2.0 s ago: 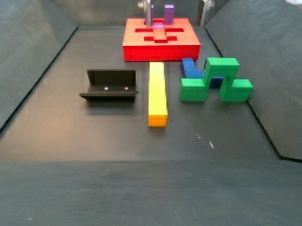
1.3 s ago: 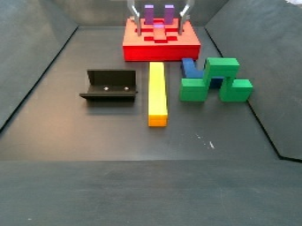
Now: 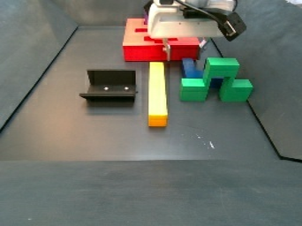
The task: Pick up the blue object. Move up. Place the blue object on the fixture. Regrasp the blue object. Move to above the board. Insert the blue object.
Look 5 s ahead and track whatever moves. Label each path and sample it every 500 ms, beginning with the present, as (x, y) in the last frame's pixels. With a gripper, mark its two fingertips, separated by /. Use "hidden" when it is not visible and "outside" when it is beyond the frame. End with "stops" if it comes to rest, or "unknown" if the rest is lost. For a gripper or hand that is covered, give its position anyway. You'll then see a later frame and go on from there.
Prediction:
blue U-shaped block: (202, 74) (202, 74) (202, 73) (202, 73) (201, 72) (200, 66) (195, 57) (188, 45) (177, 29) (162, 26) (146, 30)
gripper: (168, 58)/(195, 58) (172, 63)/(200, 62) (180, 65)/(192, 64) (179, 62)/(191, 62) (177, 64)/(189, 63) (177, 63)/(189, 63) (178, 48)/(191, 48) (168, 41)/(182, 42) (151, 23)/(165, 23) (135, 16)/(150, 16) (121, 15)/(137, 16)

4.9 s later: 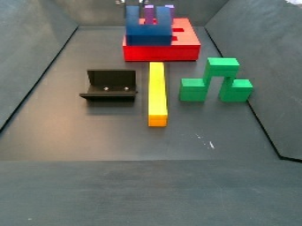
blue U-shaped block: (149, 27) (137, 41) (125, 54) (116, 64) (110, 72) (107, 74) stops
gripper: (124, 15)/(140, 15) (110, 19)/(126, 20) (101, 37)/(117, 38) (94, 51)/(109, 52) (87, 55)/(102, 57) (66, 48)/(101, 52) (64, 45)/(98, 46) (66, 44)/(99, 43) (67, 42)/(101, 40) (69, 42)/(102, 41) (68, 53)/(101, 53)

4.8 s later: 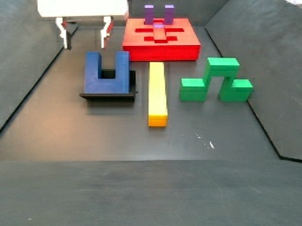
blue U-shaped block: (107, 74) (105, 73) (104, 73) (103, 73) (104, 73) (97, 47) (88, 12) hidden hidden hidden hidden
gripper: (68, 48)/(101, 48) (70, 60)/(103, 60) (81, 63)/(96, 64) (82, 63)/(97, 63) (83, 63)/(97, 63) (76, 51)/(92, 51) outside outside outside outside outside

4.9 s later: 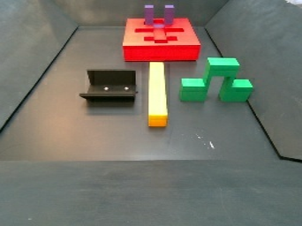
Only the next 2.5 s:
blue U-shaped block: hidden hidden (154, 5) (158, 20) (160, 23) (162, 25)
gripper: outside outside outside (138, 10)/(151, 11) (140, 12)/(153, 13) (144, 14)/(157, 15)

